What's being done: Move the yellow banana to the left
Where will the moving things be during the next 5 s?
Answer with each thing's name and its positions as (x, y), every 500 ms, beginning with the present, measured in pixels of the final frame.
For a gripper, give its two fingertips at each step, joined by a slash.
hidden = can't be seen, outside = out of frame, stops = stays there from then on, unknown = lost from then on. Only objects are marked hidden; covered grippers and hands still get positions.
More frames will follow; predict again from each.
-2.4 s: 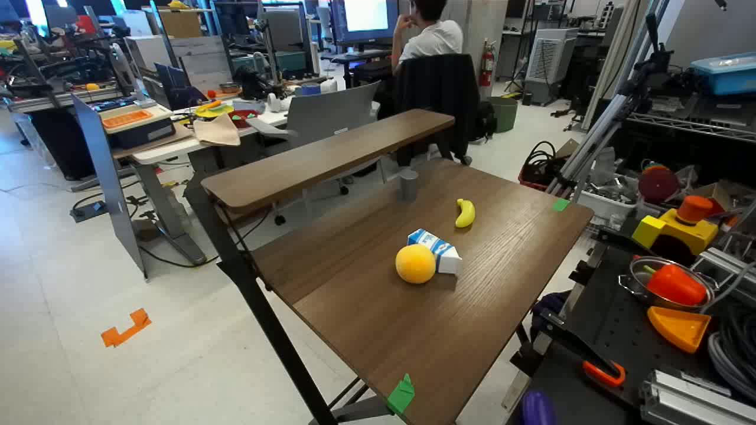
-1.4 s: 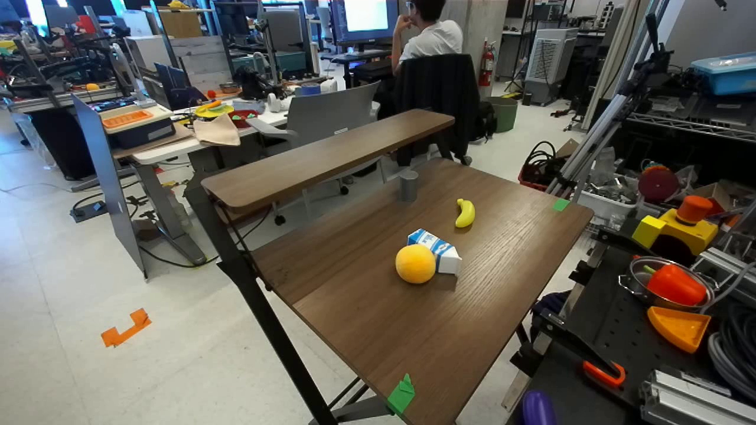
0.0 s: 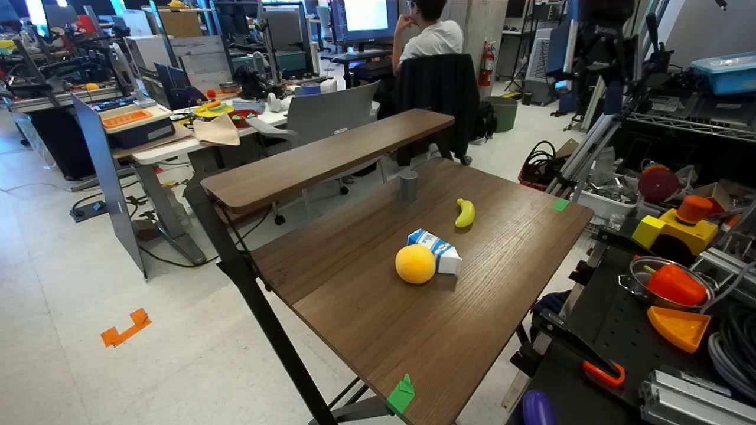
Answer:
yellow banana: (465, 214) (465, 214) (465, 214) (465, 214) (465, 214) (458, 212) (451, 210) (439, 207) (415, 202) (396, 203) (389, 227)
gripper: (613, 113)/(572, 113) (532, 141)/(492, 142) (494, 166)/(454, 169) (483, 191)/(444, 195) (481, 206)/(443, 209) (470, 210)/(444, 212) (464, 213)/(452, 214) (449, 199)/(436, 201) (417, 178)/(403, 180) (409, 198)/(394, 202) (405, 229)/(391, 234)

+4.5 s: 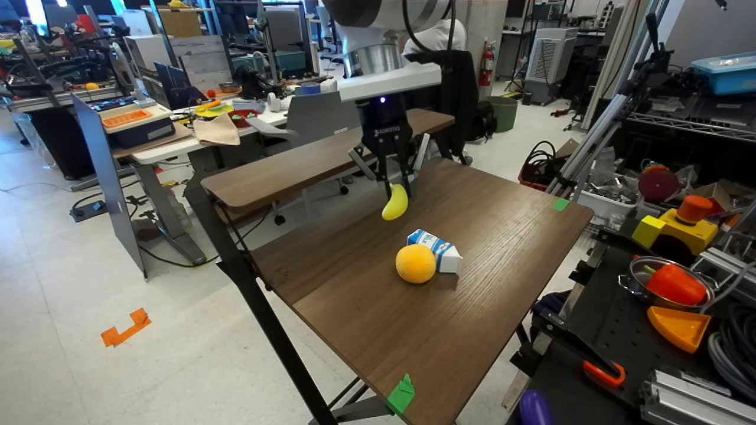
yellow banana: (397, 202) (389, 225) (382, 249) (377, 254) (375, 257) (378, 259) (381, 260) stops
gripper: (409, 196)/(394, 200) (405, 228)/(391, 233) (392, 239)/(378, 245) (384, 243)/(371, 250) (382, 246)/(369, 253) (386, 244)/(366, 257) (392, 233)/(351, 258) (390, 231)/(349, 256) (388, 225)/(347, 250) (384, 208)/(342, 233) (384, 208)/(342, 233)

